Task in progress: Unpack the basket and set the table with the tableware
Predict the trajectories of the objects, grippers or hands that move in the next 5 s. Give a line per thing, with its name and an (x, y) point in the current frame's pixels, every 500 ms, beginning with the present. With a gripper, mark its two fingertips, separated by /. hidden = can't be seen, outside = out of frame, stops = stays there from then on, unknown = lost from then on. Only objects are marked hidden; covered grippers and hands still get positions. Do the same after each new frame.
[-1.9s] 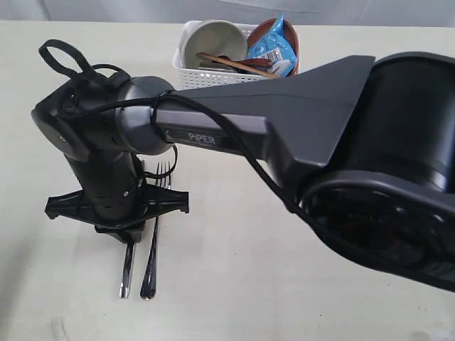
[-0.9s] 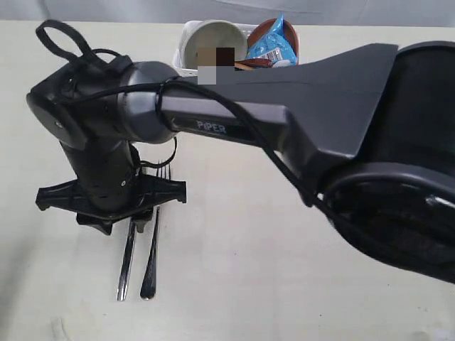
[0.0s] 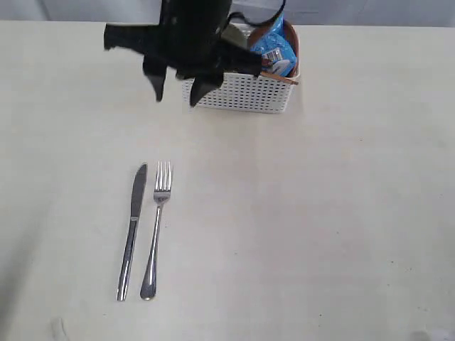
pale ceramic bowl: (214, 50) (214, 50) (214, 50) (214, 50) (214, 50) (214, 50) (214, 50) (216, 49) (212, 42) (204, 30) (200, 22)
wooden chopstick: (248, 69) (248, 69) (248, 69) (248, 69) (248, 69) (250, 69) (256, 69) (261, 72) (254, 74) (247, 74) (239, 77)
wooden chopstick: (247, 68) (247, 68) (247, 68) (247, 68) (247, 68) (249, 68) (255, 69) (261, 71) (257, 73) (252, 72) (250, 70)
robot's right gripper: (155, 100)/(189, 105) (177, 11)/(201, 29) (192, 22)/(213, 38) (256, 35)/(279, 24) (220, 30)/(230, 4) (217, 39)/(221, 14) (216, 35)/(216, 26) (224, 33)/(224, 30) (225, 23)/(225, 20) outside outside

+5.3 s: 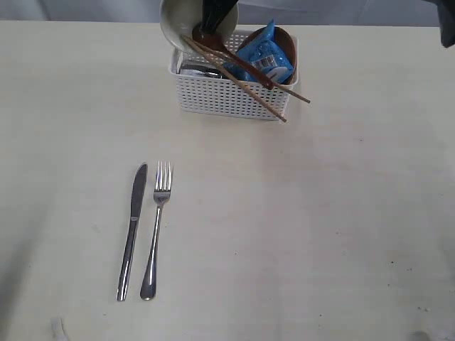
pale ceramic bowl: (198, 19) (191, 29) (186, 29) (184, 21) (200, 5) (276, 0) (323, 70) (309, 176) (293, 198) (291, 191) (289, 184)
dark red wooden spoon: (233, 59) (230, 64) (222, 92) (211, 138) (201, 179) stops
wooden chopstick: (235, 79) (193, 146) (177, 174) stops
wooden chopstick: (250, 70) (247, 73) (238, 100) (227, 139) (223, 158) stops
robot's right gripper: outside outside (195, 1)/outside outside outside outside (358, 75)/(361, 75) (344, 182)/(347, 183) (326, 211)/(329, 213) (324, 213)/(327, 214) (304, 187)/(330, 200)

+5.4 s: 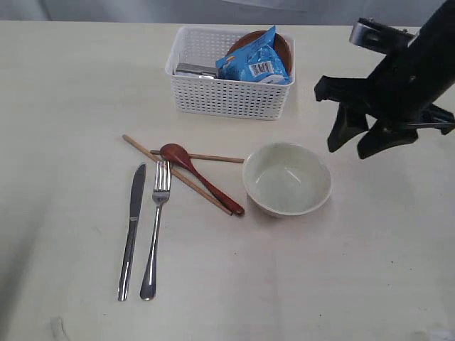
pale ceramic bowl: (287, 179) (289, 179) (290, 179) (291, 186) (288, 216) (284, 219) (288, 221) stops
robot's right gripper: (326, 147)/(356, 155) (320, 154)/(352, 155) (316, 181)/(346, 183) (323, 192)/(329, 193) (323, 221)/(327, 221) (320, 228)/(331, 228) (315, 208)/(353, 205) (216, 143)/(252, 139) (186, 180)/(206, 168) (186, 180)/(204, 168) (193, 181)/(202, 174)

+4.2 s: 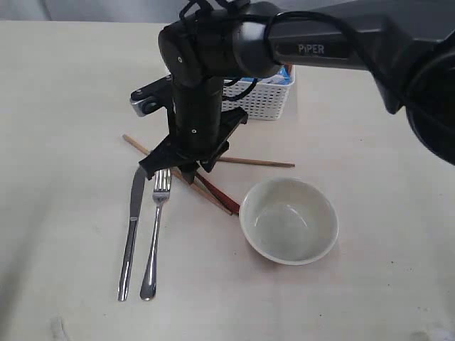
dark red wooden spoon: (201, 179) (201, 179) (199, 169) (212, 140) (282, 175) (327, 229) (320, 226) (318, 240) stops
robot's right gripper: (186, 182)/(205, 170) (188, 182)/(205, 170) (195, 180)/(200, 176) (203, 135)/(209, 131) (275, 173)/(281, 168) (314, 231)/(319, 226) (305, 224)/(310, 218) (302, 229)/(324, 203) (248, 175)/(276, 155) (193, 190)/(216, 177) (182, 195)/(204, 183)

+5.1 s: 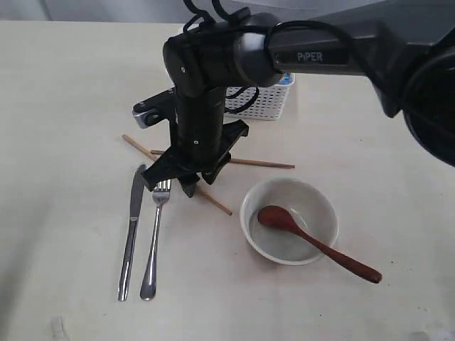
wooden chopstick: (177, 175) (182, 169) (179, 141) (178, 112) (205, 123) (248, 155) (291, 187) (298, 210) (299, 225) (303, 234) (305, 242)
wooden chopstick: (223, 159) (242, 158) (250, 158) stops
robot's right gripper: (186, 195)/(206, 183) (195, 190)/(199, 187) (194, 167)/(197, 164) (205, 132)/(208, 129) (222, 129)/(221, 124) (276, 168)/(272, 163) (335, 181)/(332, 177) (341, 205)/(338, 200) (335, 211)/(332, 206) (337, 215)/(331, 202) (335, 193)/(327, 173)

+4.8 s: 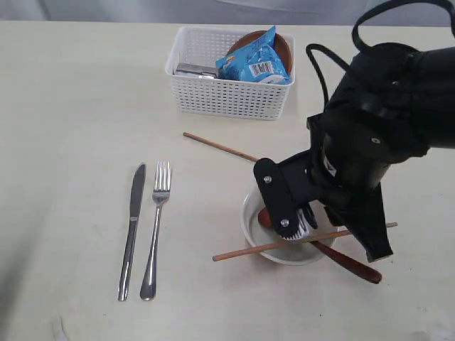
wooden chopstick: (250, 158) (250, 158) (250, 158) (250, 158) (247, 159) (244, 162) (279, 170) (310, 182) (303, 205) (305, 215) (298, 215)
robot's right gripper: (341, 223)/(328, 193) (276, 107)/(283, 87) (202, 110)/(214, 101) (210, 155)/(224, 139) (218, 161)/(227, 149) (217, 159)/(218, 157) (213, 137)/(214, 134) (276, 189)/(276, 185) (267, 208)/(266, 204) (272, 222)/(271, 218) (271, 232)/(264, 204)

